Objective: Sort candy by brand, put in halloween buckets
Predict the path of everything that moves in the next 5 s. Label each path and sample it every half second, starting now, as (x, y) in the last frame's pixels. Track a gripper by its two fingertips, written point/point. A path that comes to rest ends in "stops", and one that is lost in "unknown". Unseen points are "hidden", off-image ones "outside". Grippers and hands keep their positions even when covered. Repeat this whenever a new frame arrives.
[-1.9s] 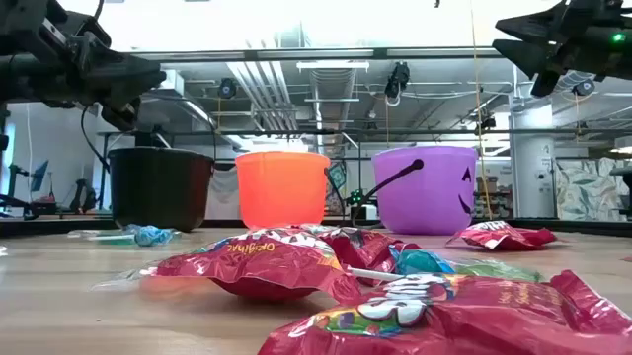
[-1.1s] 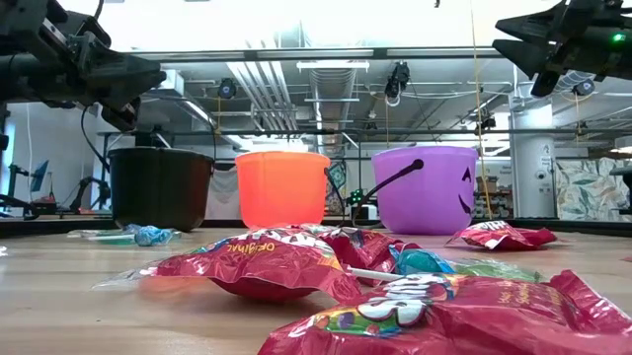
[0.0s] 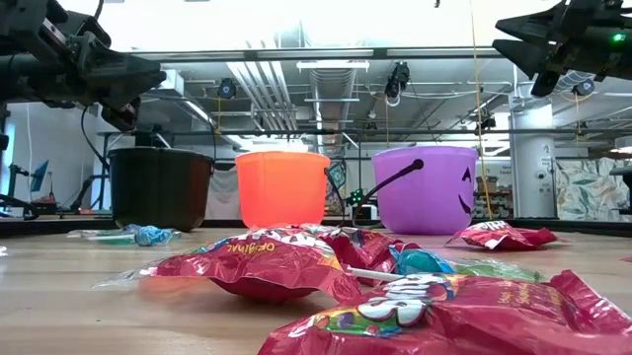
red Skittles packet: (523, 238) (523, 238) (523, 238) (523, 238) (523, 238) (523, 238) (525, 238) (513, 217) (482, 165) (457, 123) hidden
robot's left gripper: (164, 75)/(160, 69) (164, 75)/(160, 69) (164, 75)/(160, 69) outside (162, 2)/outside (189, 51)/(187, 46) (212, 76)/(212, 72) (217, 76)/(217, 72) (217, 76)/(217, 72) (228, 86)/(228, 82) (242, 76)/(242, 71)
robot's right gripper: (485, 39)/(483, 54) (485, 39)/(483, 54) (485, 38)/(483, 54) (461, 43)/(461, 61) (472, 96)/(475, 104) (549, 129)/(566, 137) (541, 173)/(546, 180) (544, 235)/(545, 232) (545, 233)/(545, 232) (440, 103)/(440, 104) (425, 123)/(434, 124)

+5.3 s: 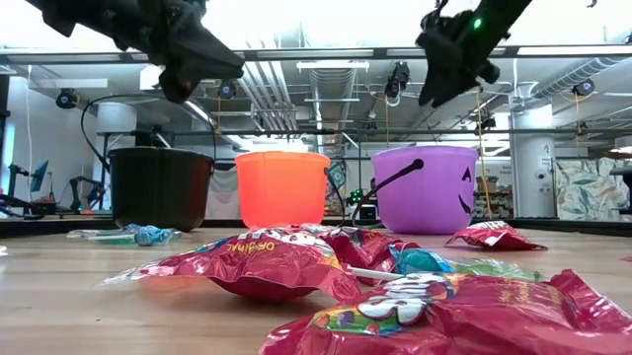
blue lollipop: hidden hidden hidden hidden hidden hidden hidden hidden (282, 110) (288, 147) hidden
robot's left gripper: (244, 71)/(244, 65) (263, 76)/(264, 69) (289, 75)/(291, 68) (244, 150)/(244, 149) (257, 196)/(257, 201) (261, 224)/(260, 228) (270, 246)/(270, 250) (283, 177)/(283, 177) (276, 115)/(276, 115) (283, 119)/(285, 119) (273, 94)/(273, 91)
robot's right gripper: (421, 103)/(433, 106) (437, 87)/(433, 99) (464, 123)/(457, 131) (434, 92)/(428, 101) (428, 102)/(426, 109) (429, 103)/(427, 110) (429, 103)/(428, 111) (433, 107)/(431, 115) (432, 106)/(430, 114) (435, 105)/(433, 117) (534, 162)/(526, 173)

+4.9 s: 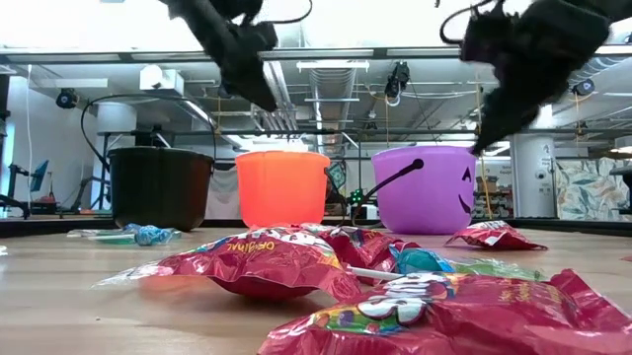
red Skittles packet: (493, 236) (493, 236) (493, 236) (463, 176) (429, 85) (430, 128) hidden hidden hidden hidden hidden
green candy in clear wrapper: (111, 237) (111, 237) (111, 237) (111, 237) (111, 237) (111, 237) (111, 237) (111, 237) (108, 236) (99, 234) (90, 235)
robot's left gripper: (274, 107)/(275, 105) outside outside (259, 27)/(263, 20) (231, 7)/outside (236, 22)/(236, 13) (206, 47)/(206, 31) (148, 133)/(129, 126) (130, 217)/(113, 218) (142, 243)/(128, 249) (133, 250)/(132, 250)
robot's right gripper: (484, 138)/(479, 151) (547, 156)/(543, 171) (518, 211)/(515, 219) (519, 273)/(519, 273) (417, 49)/(417, 50) (435, 125)/(435, 125) (432, 135)/(442, 138) (428, 101)/(441, 108) (428, 104)/(441, 111) (427, 112)/(441, 118) (427, 115)/(440, 121)

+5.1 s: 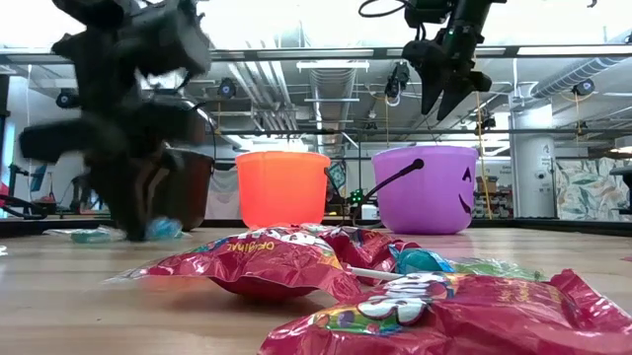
blue lollipop: (156, 230) (244, 96) (283, 73) (285, 103) hidden hidden hidden hidden hidden hidden hidden
robot's left gripper: (141, 238)/(141, 238) (267, 66)/(267, 66) (283, 81)/(283, 81) (282, 111)/(282, 111) (290, 134)/(290, 134) (287, 137)/(287, 136) (287, 130)/(289, 128) (261, 79)/(261, 74) (133, 45)/(128, 36) (31, 170)/(8, 163) outside
robot's right gripper: (427, 115)/(440, 120) (423, 112)/(434, 118) (395, 101)/(405, 110) (389, 95)/(401, 103) (397, 105)/(410, 111) (397, 112)/(409, 117) (393, 109)/(405, 116) (389, 99)/(398, 110) (393, 46)/(399, 63) (401, 66)/(408, 82) (413, 102)/(424, 116)

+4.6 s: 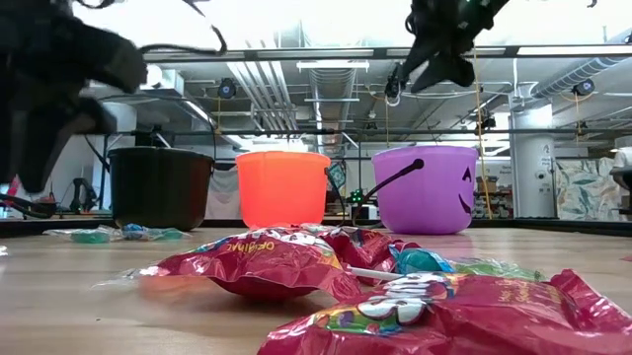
green candy in clear wrapper: (2, 250) (2, 250) (4, 242) (5, 233) (91, 143) (165, 76) hidden hidden hidden hidden hidden
robot's left gripper: (23, 193)/outside outside outside outside (104, 130)/(104, 130) (205, 51)/(205, 51) (176, 113)/(176, 113) (168, 133)/(171, 132) (189, 100)/(193, 98) outside outside
robot's right gripper: (404, 77)/(412, 92) (414, 105)/(425, 119) (413, 107)/(426, 120) (411, 105)/(423, 118) (404, 101)/(414, 113) (401, 98)/(411, 111) (402, 99)/(412, 112) (401, 95)/(412, 110) (434, 56)/(449, 84) outside outside

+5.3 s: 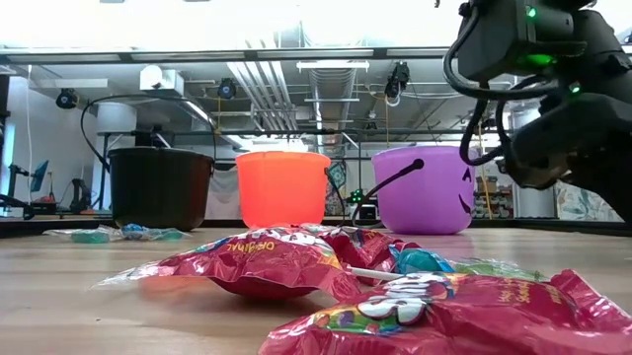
red Skittles packet: hidden (476, 127) (430, 108) hidden hidden hidden hidden hidden hidden hidden hidden
blue lollipop: hidden hidden hidden hidden hidden hidden hidden hidden hidden (291, 212) (287, 92)
green candy in clear wrapper: (318, 232) (318, 232) (318, 232) (318, 232) (318, 232) (318, 232) (318, 232) (321, 233) (321, 233) (401, 234) (445, 234)
robot's left gripper: outside outside outside (239, 23)/(241, 14) (274, 93)/(278, 84) (293, 198)/(304, 197) (299, 216)/(313, 217) (292, 232)/(305, 234) (291, 241)/(304, 243) (280, 237)/(280, 237) (284, 85)/(284, 85)
robot's right gripper: outside (449, 118)/(450, 119) (422, 103)/(423, 103) (417, 130)/(425, 132) (410, 113)/(419, 118) stops

